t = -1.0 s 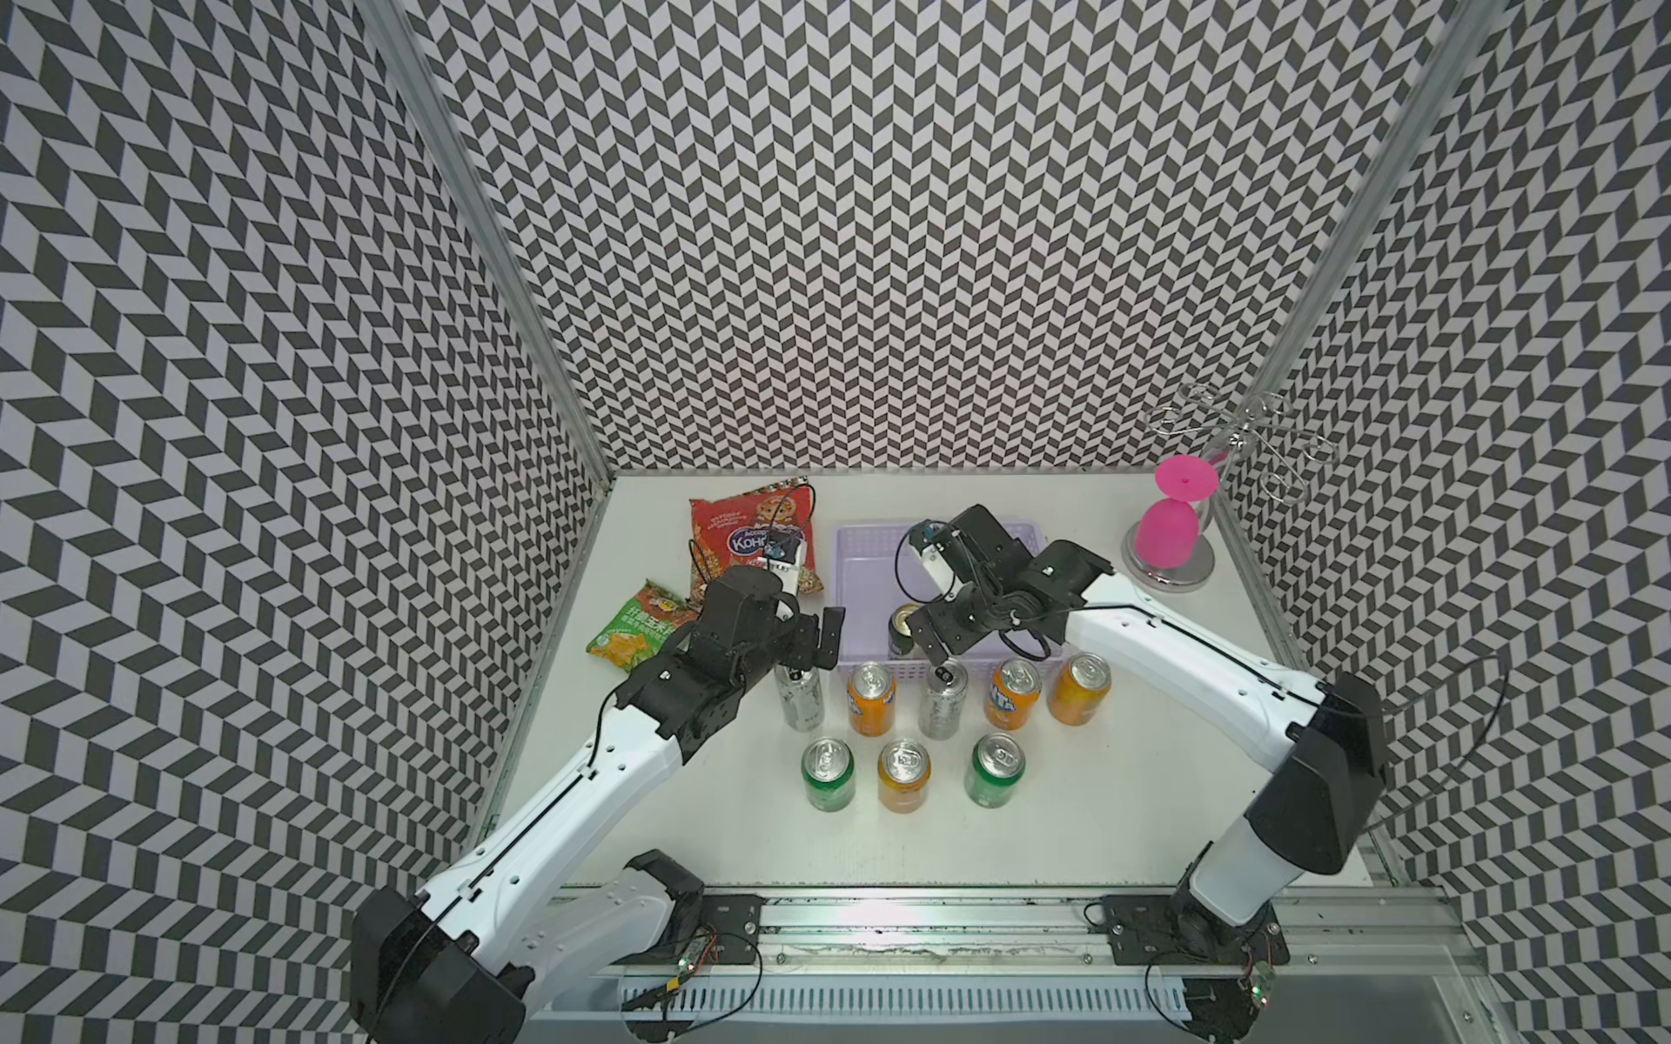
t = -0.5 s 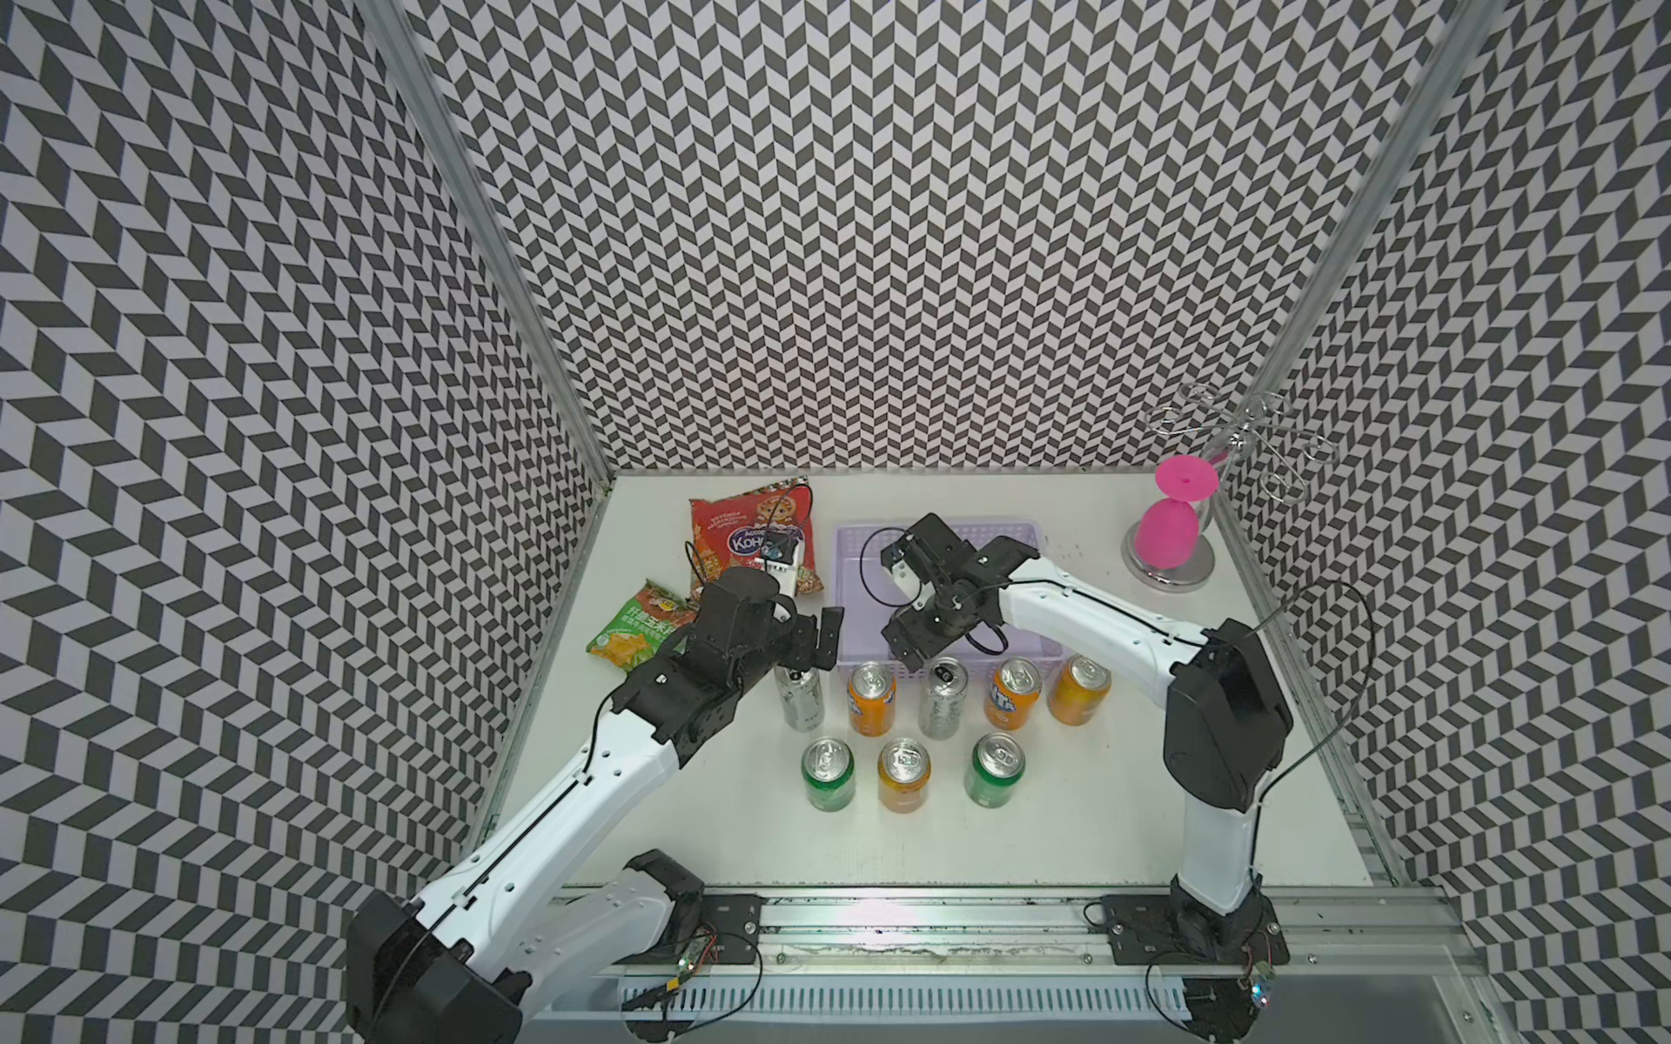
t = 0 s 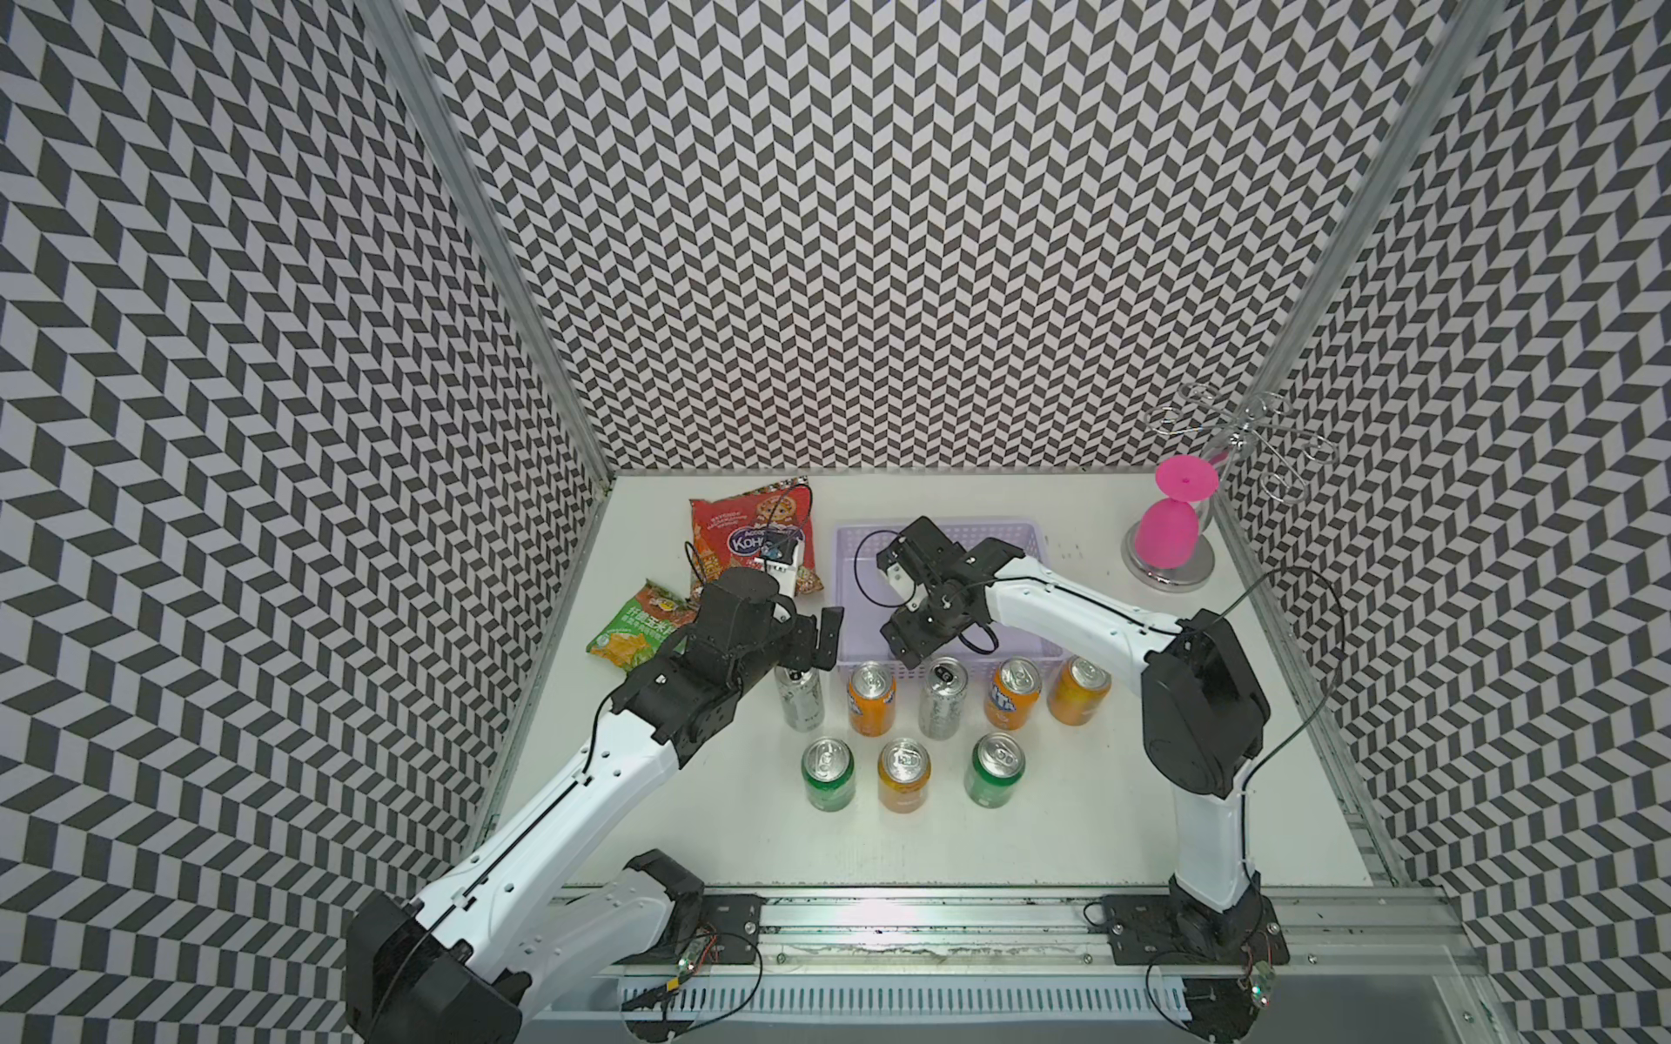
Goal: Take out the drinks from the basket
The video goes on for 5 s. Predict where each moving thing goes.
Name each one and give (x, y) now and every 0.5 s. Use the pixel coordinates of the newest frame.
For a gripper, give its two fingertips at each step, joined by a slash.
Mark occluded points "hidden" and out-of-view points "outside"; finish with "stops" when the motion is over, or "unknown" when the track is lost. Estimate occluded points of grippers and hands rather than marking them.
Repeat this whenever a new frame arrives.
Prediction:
green and gold drink can: (906, 629) (906, 629) (911, 629) (933, 616) (959, 607) (1001, 623) (1042, 650) (1066, 683) (1074, 722) (1072, 744) (1068, 749)
robot's right gripper: (896, 651)/(939, 619) (894, 650)/(929, 626) (899, 649)/(933, 626) (915, 630)/(952, 606) (946, 609)/(987, 584) (983, 617)/(1028, 593) (1025, 652)/(1072, 629) (1044, 678)/(1095, 661) (1059, 719)/(1111, 709) (1054, 746)/(1105, 742) (1049, 750)/(1099, 749)

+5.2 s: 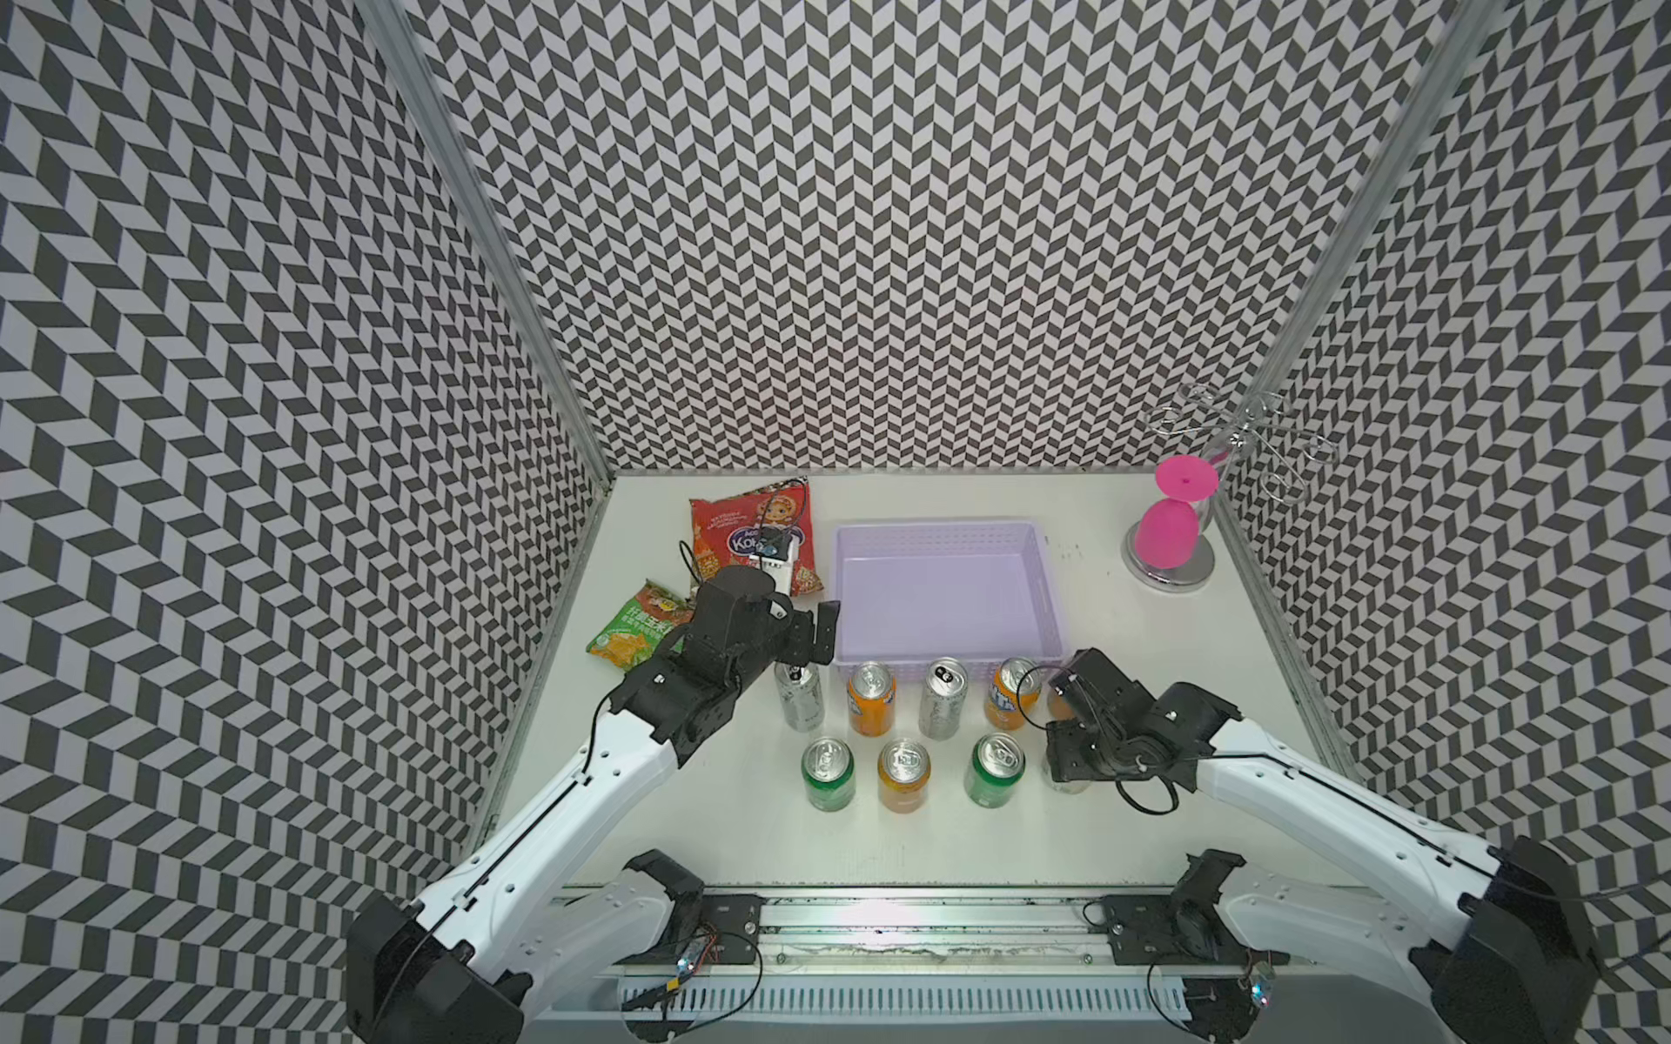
robot's left gripper: (767, 591)/(837, 605) (761, 585)/(831, 599) (750, 580)/(822, 592) (713, 571)/(789, 573) (634, 588)/(711, 568) (589, 617)/(656, 580) (614, 614)/(681, 581) (582, 633)/(650, 595) (605, 630)/(673, 605) (645, 616)/(711, 606) (671, 601)/(734, 598)
robot's right gripper: (1051, 755)/(1102, 755) (1043, 752)/(1102, 752) (1031, 701)/(1101, 699) (1057, 610)/(1134, 606) (1136, 561)/(1217, 574) (1198, 583)/(1269, 622) (1166, 598)/(1231, 630) (1123, 608)/(1190, 620) (1117, 594)/(1184, 604) stops

